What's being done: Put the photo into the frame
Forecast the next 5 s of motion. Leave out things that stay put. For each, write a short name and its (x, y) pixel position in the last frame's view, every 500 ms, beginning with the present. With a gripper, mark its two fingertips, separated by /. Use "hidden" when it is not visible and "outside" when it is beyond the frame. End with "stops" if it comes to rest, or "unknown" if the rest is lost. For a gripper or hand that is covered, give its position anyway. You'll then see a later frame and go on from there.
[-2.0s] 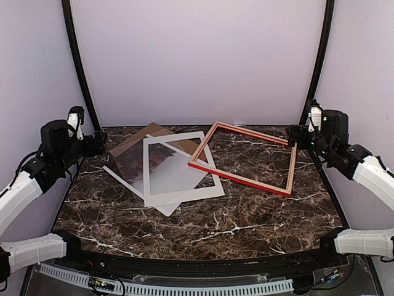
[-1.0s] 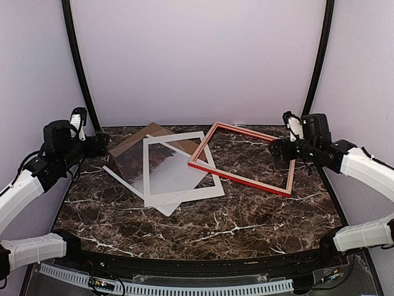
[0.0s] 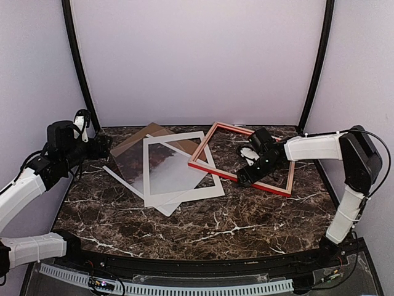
red wooden picture frame: (247, 157) (252, 160) (269, 169) (273, 177) (261, 178) stops
robot's left gripper: (89, 139)/(112, 139) (89, 139)/(112, 139) (90, 139)/(113, 139) (91, 139)/(113, 138) (95, 143)/(116, 142) (106, 165)/(127, 160) (113, 176)/(133, 169) (118, 178)/(136, 171) (120, 189)/(135, 181) (126, 191)/(138, 182) (125, 193)/(135, 184)
robot's right gripper: (238, 183)/(254, 174) (243, 187)/(251, 183) (252, 193)/(257, 191) (240, 190)/(246, 190) (213, 189)/(227, 189) (200, 169)/(221, 166) (185, 168)/(204, 164) (190, 171)/(206, 169) (191, 173)/(205, 173) (191, 174)/(202, 175) (193, 177)/(202, 178)

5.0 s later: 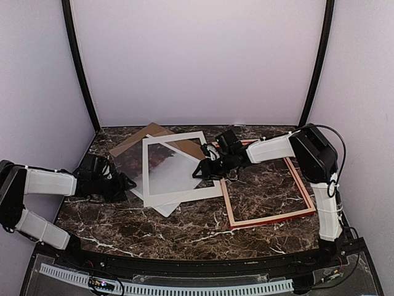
red wooden picture frame: (259, 179) (259, 179) (259, 179) (259, 179) (259, 179) (259, 179) (258, 179) (257, 179) (249, 177) (246, 181) (244, 186)
clear sheet: (157, 166) (156, 166) (158, 165) (157, 161) (148, 147) (149, 138) (150, 135) (148, 132) (147, 127) (150, 131) (169, 134)
white mat border: (179, 168) (179, 168) (179, 168) (179, 168) (179, 168) (179, 168) (179, 168) (178, 168) (175, 167) (172, 168) (169, 173)
photo print: (157, 171) (156, 172) (156, 172) (156, 172) (156, 172) (156, 172) (156, 172) (156, 172) (154, 171) (151, 172) (147, 173)
robot's left gripper: (126, 194)/(135, 184) (125, 182)/(131, 175) (129, 180)/(132, 175) (132, 175)/(132, 174) (123, 151)/(124, 150) (124, 139)/(124, 139) (127, 140)/(127, 139) (126, 134)/(126, 134) (125, 130)/(126, 129) (128, 132)/(128, 131) (148, 134)/(149, 133)
robot's right gripper: (193, 177)/(202, 178) (194, 179)/(201, 180) (193, 181)/(200, 182) (192, 182)/(201, 183) (223, 155)/(238, 157) (277, 162)/(294, 166) (289, 171)/(301, 173) (290, 177)/(297, 178) (284, 178)/(288, 178) (282, 183)/(286, 183) (277, 188)/(287, 188)

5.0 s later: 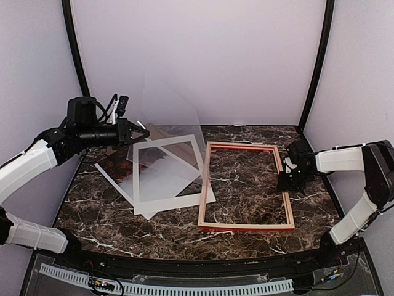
clear sheet: (167, 133) (219, 161) (260, 165) (245, 182) stops
robot's left gripper: (148, 134)/(149, 133) (198, 150)/(198, 149) (232, 163)/(232, 163) (217, 191)/(218, 191) (217, 194)/(222, 190) (218, 199)/(222, 196) stops
robot's right gripper: (277, 188)/(287, 188) (281, 174)/(297, 177) (301, 157)/(316, 163) (295, 162)/(309, 169) (277, 174)/(291, 180) (274, 176)/(286, 181) (274, 176)/(286, 180) (275, 170)/(288, 175) (276, 170)/(289, 175) stops

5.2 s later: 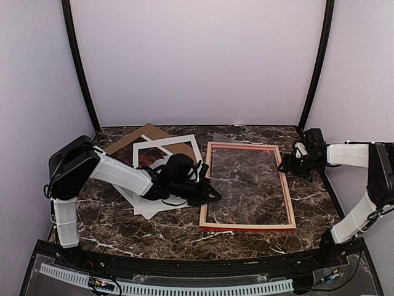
robot's left gripper: (220, 198)/(220, 198) (222, 197)/(222, 197) (222, 197)/(222, 197) (220, 201)/(224, 198) (218, 201)/(226, 198) stops
robot's right gripper: (278, 169)/(292, 173) (279, 167)/(293, 171) (280, 166)/(295, 171) (280, 161)/(295, 166) (280, 160)/(295, 165) (280, 161)/(295, 166) (279, 162)/(294, 167) (279, 164)/(294, 169) (279, 164)/(293, 169) (279, 161)/(294, 166) (272, 162)/(287, 166)

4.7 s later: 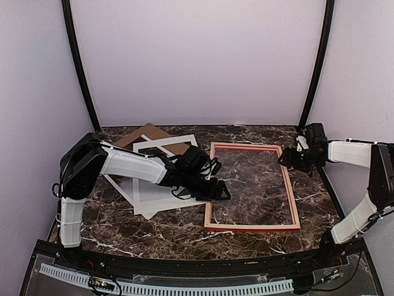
red wooden picture frame: (249, 186) (249, 186) (249, 186) (249, 186) (249, 186) (249, 186) (249, 186) (249, 186) (253, 186) (257, 185) (261, 184)
clear sheet: (249, 186) (249, 186) (249, 186) (249, 186) (249, 186) (249, 186) (249, 186) (249, 186) (253, 185) (257, 184) (261, 183)
robot's left gripper: (215, 198)/(229, 197) (213, 197)/(229, 197) (214, 198)/(230, 198) (214, 198)/(230, 199) (211, 196)/(227, 199) (205, 190)/(222, 193) (176, 166)/(195, 169) (146, 162)/(165, 164) (140, 165)/(159, 166) (133, 167)/(151, 167) (130, 170)/(146, 169)
robot's right gripper: (278, 161)/(293, 166) (259, 163)/(274, 166) (245, 171)/(259, 174) (244, 175)/(258, 178) (245, 175)/(260, 177) (246, 175)/(260, 177) (262, 161)/(278, 163) (284, 166)/(298, 169) (286, 175)/(295, 176) (293, 174)/(303, 175) (268, 161)/(282, 162)

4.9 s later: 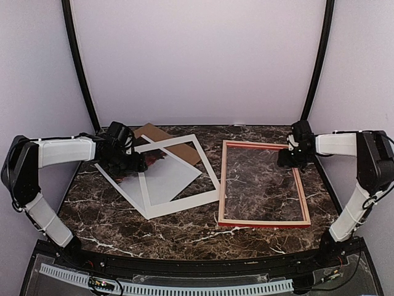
red wooden picture frame: (261, 184) (261, 184) (261, 184) (261, 184) (261, 184) (261, 184) (261, 185) (262, 185) (263, 185) (267, 185) (269, 185)
clear sheet: (261, 183) (261, 183) (261, 183) (261, 183) (261, 183) (261, 184) (261, 184) (262, 184) (263, 184) (267, 184) (269, 184)
white mat border: (175, 175) (175, 175) (175, 175) (173, 178) (171, 182) (170, 183) (169, 184) (169, 182) (168, 181) (166, 181) (160, 185)
robot's left gripper: (129, 170)/(146, 168) (131, 172)/(147, 170) (130, 177)/(146, 175) (130, 180)/(146, 178) (130, 185)/(144, 182) (130, 185)/(142, 182) (131, 184)/(139, 183) (130, 183)/(135, 182) (127, 181)/(132, 180) (126, 180)/(130, 180) (131, 175)/(136, 175)
robot's right gripper: (277, 163)/(291, 164) (215, 154)/(229, 153) (199, 165)/(214, 164) (196, 167)/(211, 166) (194, 169)/(206, 171) (194, 170)/(204, 172) (193, 171)/(203, 174) (196, 170)/(207, 173) (204, 170)/(215, 172) (207, 171)/(219, 173) (209, 173)/(221, 174)

